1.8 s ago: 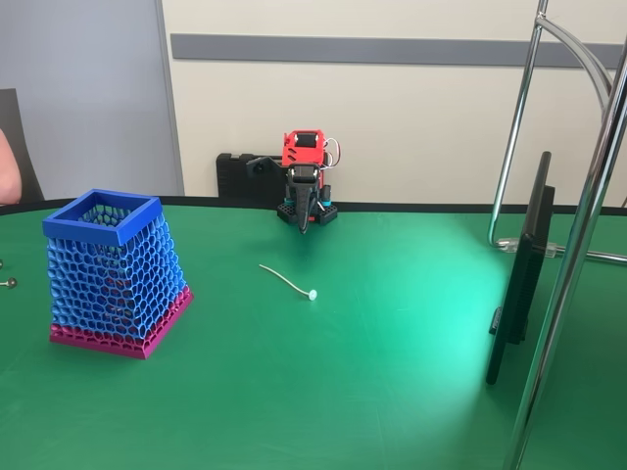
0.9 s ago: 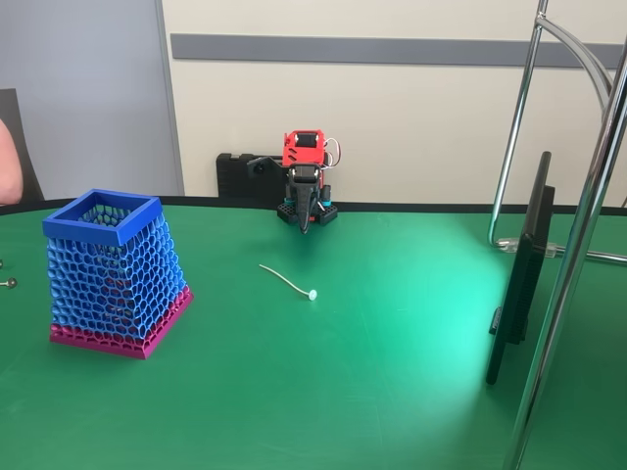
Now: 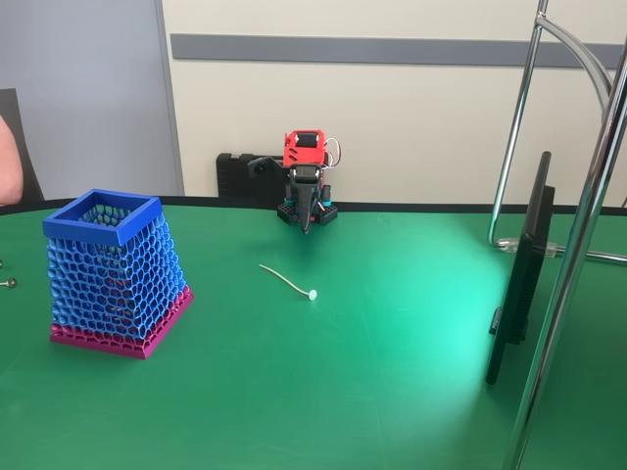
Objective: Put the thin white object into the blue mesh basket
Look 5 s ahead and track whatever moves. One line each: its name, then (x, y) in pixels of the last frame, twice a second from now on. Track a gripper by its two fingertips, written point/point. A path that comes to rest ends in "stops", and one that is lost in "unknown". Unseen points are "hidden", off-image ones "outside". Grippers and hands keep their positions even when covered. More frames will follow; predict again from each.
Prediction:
gripper: (305, 234)/(305, 234) (306, 231)/(306, 231) (308, 232)/(308, 232) (303, 248)/(303, 248) (301, 270)/(291, 274) (310, 281)/(302, 286) (309, 290)/(302, 294) (309, 295)/(302, 299) (310, 296)/(306, 299) stops

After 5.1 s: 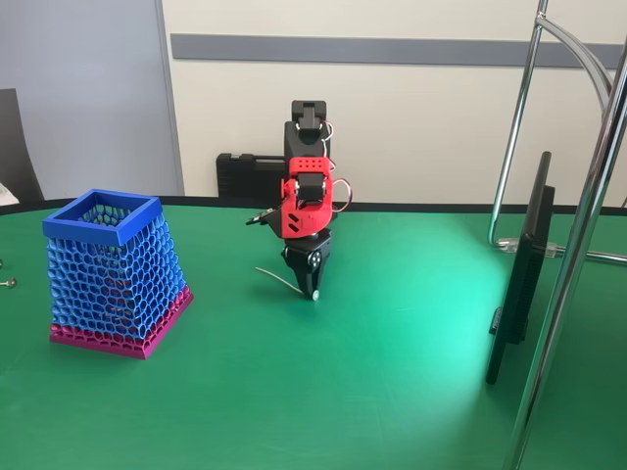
thin white stem with round head: (289, 283) (288, 259) (219, 207) (164, 182) (131, 191) (110, 209) (101, 229) stops
gripper: (311, 297)/(310, 298) (320, 263)/(319, 263) (255, 177)/(255, 176) (180, 175)/(179, 173) (132, 163)/(130, 160) (86, 159)/(73, 145) (76, 145)/(65, 130) (135, 131)/(124, 114) (213, 146)/(207, 130) (275, 177)/(274, 164) (292, 209)/(293, 198)

